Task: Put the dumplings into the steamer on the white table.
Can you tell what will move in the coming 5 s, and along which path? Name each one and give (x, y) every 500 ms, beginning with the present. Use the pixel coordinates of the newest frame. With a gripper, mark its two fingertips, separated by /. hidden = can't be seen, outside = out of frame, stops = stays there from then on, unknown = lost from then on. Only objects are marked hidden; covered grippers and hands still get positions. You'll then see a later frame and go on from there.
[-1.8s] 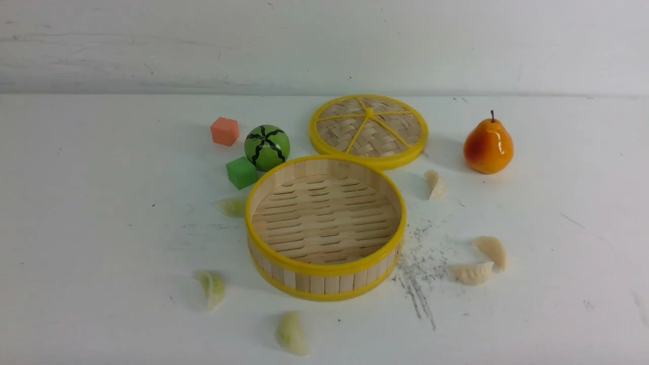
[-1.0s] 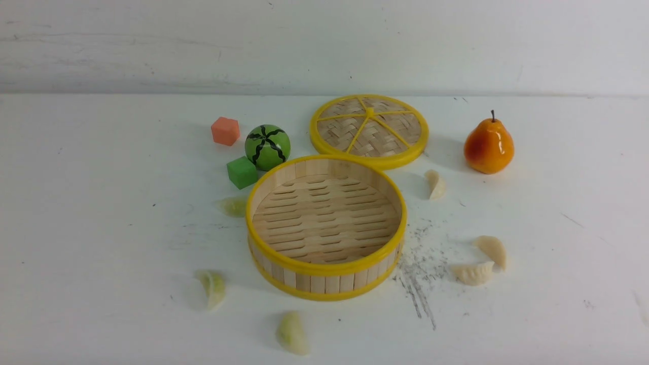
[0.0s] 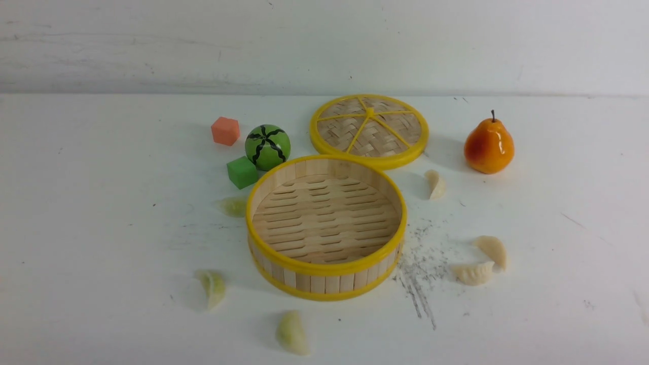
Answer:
green dumpling: (212, 289) (212, 289) (212, 289) (212, 289) (212, 289) (211, 283) (221, 234) (275, 183) (298, 202) stops
robot's left gripper: outside outside outside (188, 277)/(188, 277) (185, 276)/(194, 275) (199, 284)/(233, 282) (204, 235)/(222, 235) (285, 184)/(300, 182) (281, 196)/(310, 194) (197, 145)/(227, 156) (227, 191)/(249, 205)
robot's right gripper: outside outside outside (615, 331)/(616, 331) outside outside outside (581, 359)/(584, 357) (581, 359)/(585, 357) (583, 360)/(588, 357) outside

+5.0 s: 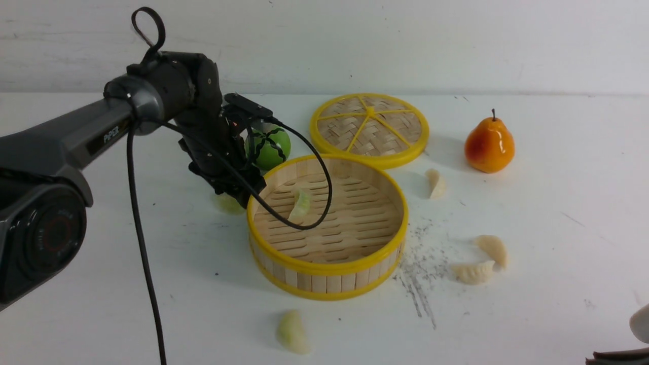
green dumpling: (231, 203) (225, 204) (287, 194) (341, 196) (352, 226) (348, 222) (333, 194) (328, 196) (329, 205) stops
robot's left gripper: (227, 191)/(249, 205) (219, 202)/(232, 206) (227, 161)/(241, 162) (332, 196)/(337, 195) (319, 193)/(342, 194) (344, 220)/(366, 225) (333, 190)/(350, 192) (318, 197)/(337, 196) (284, 14)/(318, 10) (216, 258)/(238, 259) (250, 321)/(292, 316)
robot's right gripper: outside outside outside/(599, 362) (589, 360)/(598, 354) (586, 360)/(597, 354) (585, 360)/(597, 354) (585, 362)/(597, 355) (585, 363)/(597, 355) outside outside/(592, 357) (578, 361)/(593, 352)

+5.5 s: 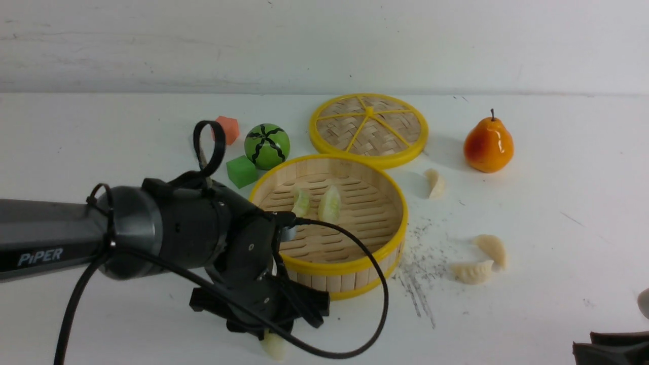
green dumpling: (274, 340) (309, 256) (351, 206) (358, 213) stops
white dumpling: (435, 184) (435, 184) (435, 184) (435, 184) (435, 184) (435, 184) (435, 184) (433, 186) (412, 150) (339, 203) (303, 239)
robot's left gripper: (264, 328)/(284, 329) (282, 251)/(302, 255) (361, 192)/(378, 195) (350, 199)/(373, 204) outside outside outside outside outside stops
robot's right gripper: (576, 358)/(593, 349) (575, 358)/(592, 349) (574, 358)/(592, 349) outside/(587, 356) (542, 307)/(568, 301) (474, 175)/(497, 172) (433, 164)/(452, 161) (425, 181)/(434, 179) (413, 123)/(423, 123) (298, 222)/(308, 218) (282, 213)/(312, 202)

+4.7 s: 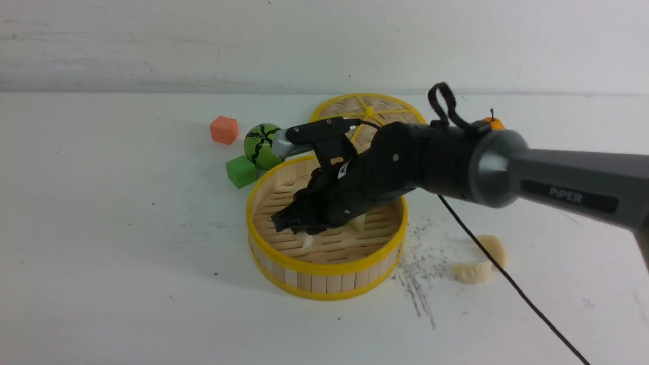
white dumpling: (474, 273) (474, 273) (474, 273) (424, 251) (374, 229) (333, 214) (329, 227) (325, 240) stops
white dumpling: (493, 250) (493, 250) hidden hidden hidden (493, 250) (493, 250) (493, 250) (487, 245) (444, 227) (357, 237)
robot's right gripper: (291, 229)/(303, 225) (356, 159)/(386, 137) (486, 278)/(507, 255) (461, 277)/(476, 253) (455, 259)/(465, 252) (306, 216)/(318, 214) (303, 242)/(327, 239) (416, 173)/(444, 164) (475, 248)/(494, 240) (421, 211)/(432, 209) (350, 236)/(361, 233)

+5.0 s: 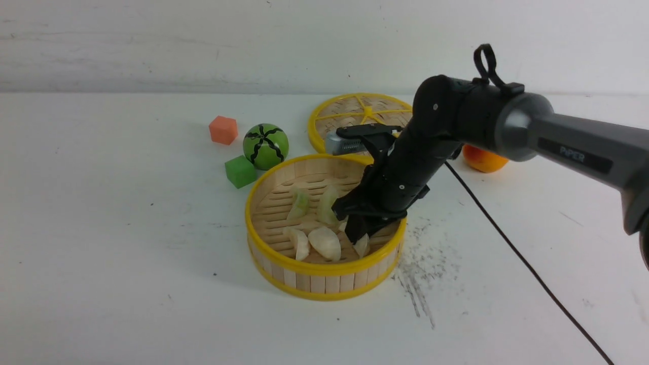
robot's right gripper: (350, 236)/(361, 233) (343, 225)/(369, 218) (559, 16)/(559, 16) (592, 333)/(592, 333) outside outside outside outside stops

